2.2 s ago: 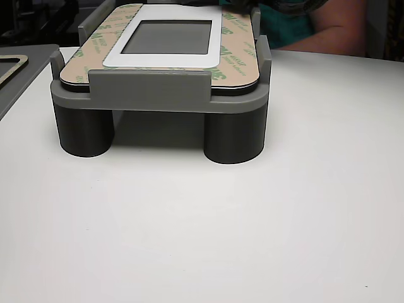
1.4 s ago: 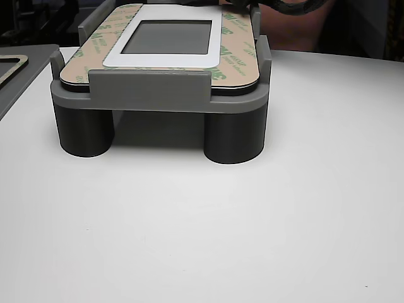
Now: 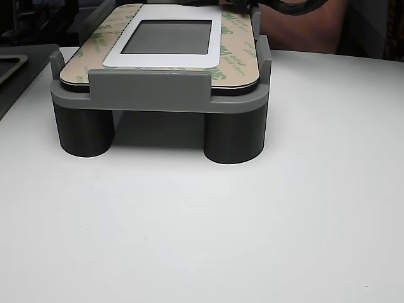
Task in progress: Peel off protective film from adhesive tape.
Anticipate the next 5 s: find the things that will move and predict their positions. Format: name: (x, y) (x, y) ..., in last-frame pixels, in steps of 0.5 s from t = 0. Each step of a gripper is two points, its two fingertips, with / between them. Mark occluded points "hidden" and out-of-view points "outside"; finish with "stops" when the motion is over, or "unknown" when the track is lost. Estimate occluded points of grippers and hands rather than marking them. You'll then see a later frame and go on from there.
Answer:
left gripper: outside outside outside (140, 6)/(151, 4) (143, 8)/(156, 7) (146, 11)/(159, 9) (146, 13)/(158, 11) (145, 15)/(158, 13) (145, 17)/(157, 15) (143, 17)/(155, 15) (141, 17)/(154, 14)

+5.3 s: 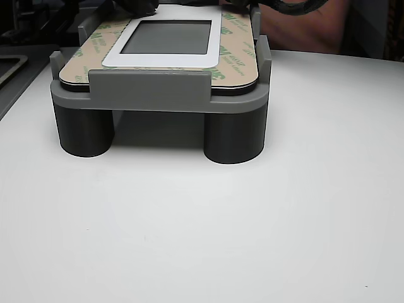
left gripper: (140, 16)/(153, 14) (140, 14)/(153, 12) (140, 12)/(153, 10) (140, 11)/(153, 9) (140, 11)/(153, 8) (140, 11)/(153, 8) (140, 11)/(153, 9) (140, 11)/(153, 9) (138, 10)/(151, 8) (136, 10)/(148, 8) (135, 10)/(146, 8)

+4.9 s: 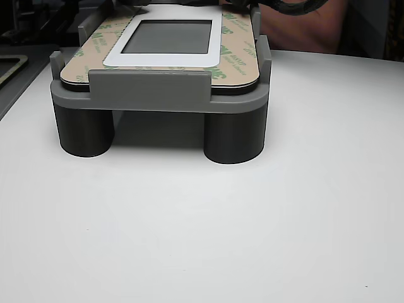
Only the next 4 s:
left gripper: (134, 9)/(146, 8) (135, 12)/(146, 10) (136, 14)/(147, 12) (135, 16)/(148, 14) (135, 18)/(150, 15) outside outside outside outside

